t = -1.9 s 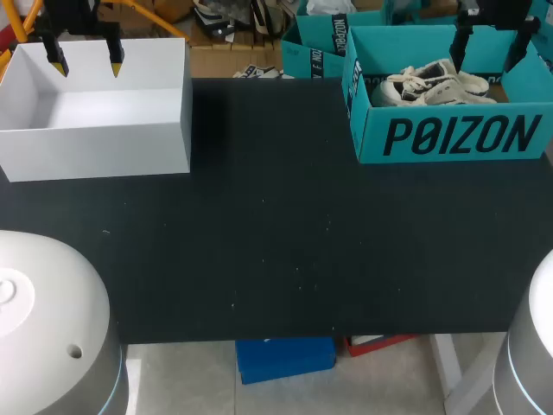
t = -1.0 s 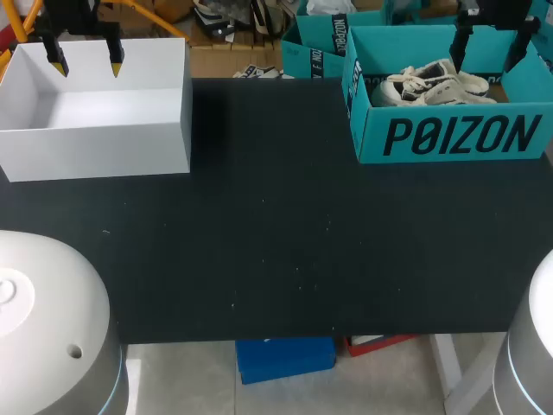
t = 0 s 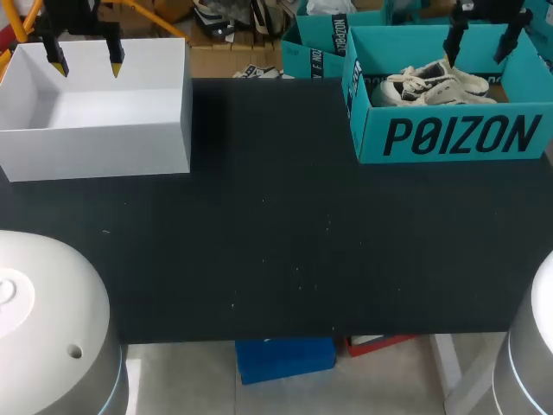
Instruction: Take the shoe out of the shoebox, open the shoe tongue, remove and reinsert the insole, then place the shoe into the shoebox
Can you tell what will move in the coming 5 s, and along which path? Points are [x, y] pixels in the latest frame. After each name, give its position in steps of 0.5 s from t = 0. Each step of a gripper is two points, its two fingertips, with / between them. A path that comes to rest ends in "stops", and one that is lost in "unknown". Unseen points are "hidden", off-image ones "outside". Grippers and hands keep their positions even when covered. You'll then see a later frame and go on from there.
robot's right gripper: [451, 65]/[493, 61] [453, 51]/[482, 35] [463, 55]/[473, 29] [470, 70]/[460, 39] [470, 69]/[459, 50] [455, 75]/[448, 64] [451, 82]/[445, 73] [444, 93]/[439, 86] [443, 107]/[439, 101] [438, 109]/[437, 109] [442, 96]/[442, 95]

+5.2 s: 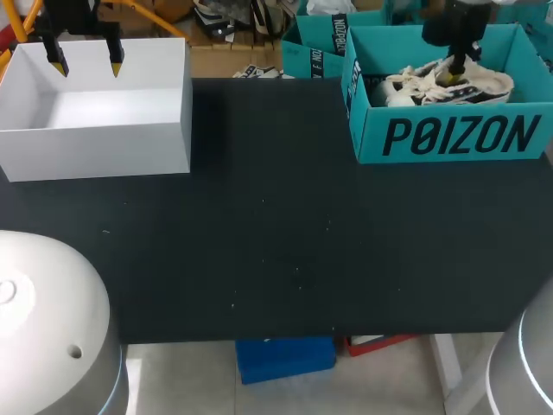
black and white canvas sneaker: [448, 89] [449, 66] [437, 52] [384, 75] [321, 128] [290, 170] [265, 207] [264, 220] stops
robot's right gripper: [449, 84]/[448, 84] [453, 50]/[453, 50] [445, 30]/[445, 30] [383, 55]/[383, 54] [315, 116]/[315, 116] [275, 165]/[275, 164] [268, 193]/[268, 193] [269, 208]/[269, 208] [272, 205]/[272, 186] [279, 192]/[278, 156] [297, 191]/[292, 151]

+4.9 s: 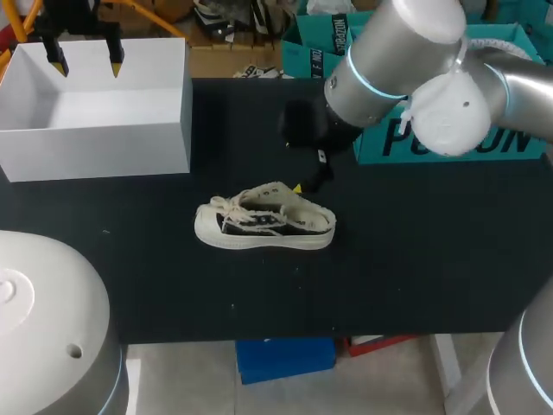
robot's right gripper: [295, 191]/[290, 151] [299, 192]/[294, 152] [299, 192]/[294, 152] [295, 212]/[291, 171] [300, 222]/[301, 184] [301, 230]/[303, 192] [304, 238]/[307, 202] [306, 243]/[309, 208] [305, 245]/[308, 210] [303, 248]/[306, 217] [302, 247]/[305, 217]

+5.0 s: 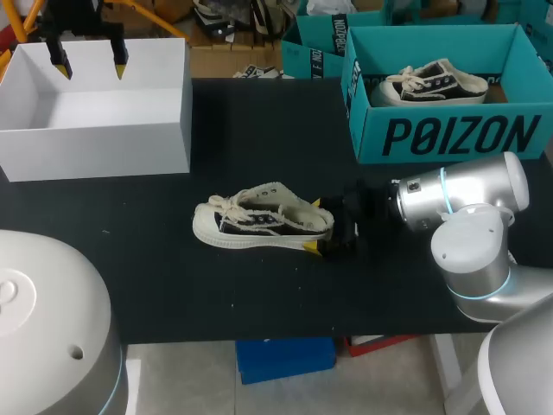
robot's left gripper: [75, 76]/[120, 76] [120, 98]/[168, 100] [159, 140]/[207, 147] [164, 144]/[213, 152] [183, 153]/[230, 163] [225, 177]/[269, 192] [248, 195]/[290, 209] [248, 203]/[288, 218] [262, 208]/[279, 215] [272, 207]/[273, 207] [265, 187]/[266, 187]

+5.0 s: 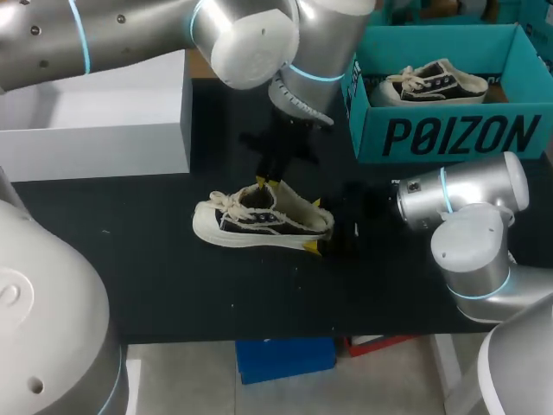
robot's left gripper: [265, 187]/[266, 187] [234, 183]/[235, 183] [208, 192]/[209, 192] [203, 200]/[219, 199] [194, 183]/[232, 184] [219, 160]/[248, 174] [253, 155]/[263, 173] [262, 163]/[257, 169] [262, 163]/[262, 163] [264, 174]/[264, 174] [263, 179]/[263, 179]

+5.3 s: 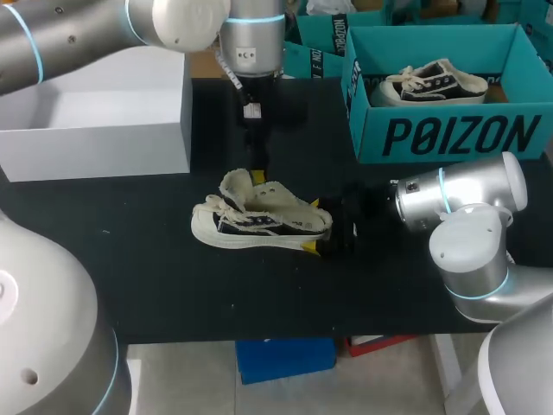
robot's left gripper: [262, 183]/[262, 183] [262, 204]/[262, 204] [264, 220]/[264, 220] [267, 227]/[267, 227] [267, 238]/[267, 238] [268, 242]/[268, 242] [270, 242]/[269, 245] [269, 234]/[267, 243] [260, 232]/[259, 244] [253, 224]/[252, 236] [249, 227]/[248, 231]

